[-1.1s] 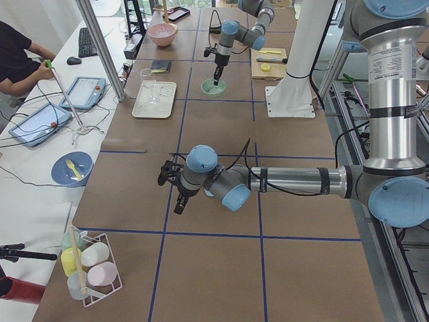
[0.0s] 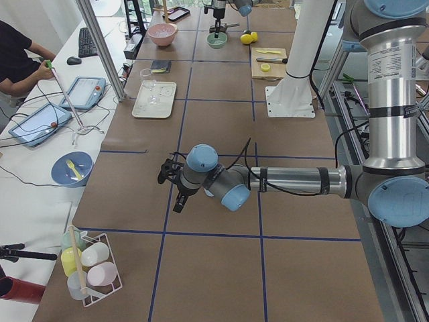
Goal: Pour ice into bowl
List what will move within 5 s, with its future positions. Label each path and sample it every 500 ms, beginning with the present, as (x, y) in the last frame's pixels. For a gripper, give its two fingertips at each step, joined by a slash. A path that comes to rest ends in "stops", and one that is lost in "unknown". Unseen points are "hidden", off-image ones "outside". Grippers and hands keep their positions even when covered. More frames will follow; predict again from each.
robot's left gripper: (177, 208)/(186, 188) (177, 208)/(186, 188) (177, 207)/(185, 187) (176, 207)/(185, 187) (175, 206)/(184, 186) (173, 205)/(183, 185) (180, 209)/(189, 189) (187, 210)/(195, 189) (189, 221)/(199, 201) (190, 235)/(197, 211) (194, 243)/(200, 219)
robot's right gripper: (216, 39)/(216, 39) (218, 39)/(218, 39) (218, 42)/(218, 42) (219, 44)/(219, 44) (219, 46)/(219, 45) (217, 36)/(217, 33) (213, 22)/(214, 20) (211, 12)/(211, 8) stops

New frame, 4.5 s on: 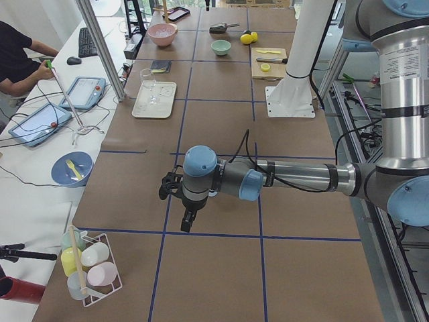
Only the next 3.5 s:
robot's left gripper: (190, 235)/(197, 211) (194, 243)/(200, 218) (190, 244)/(197, 219) (189, 237)/(196, 213) (195, 230)/(201, 207) (193, 224)/(201, 202) (196, 227)/(204, 204) (196, 228)/(204, 205)

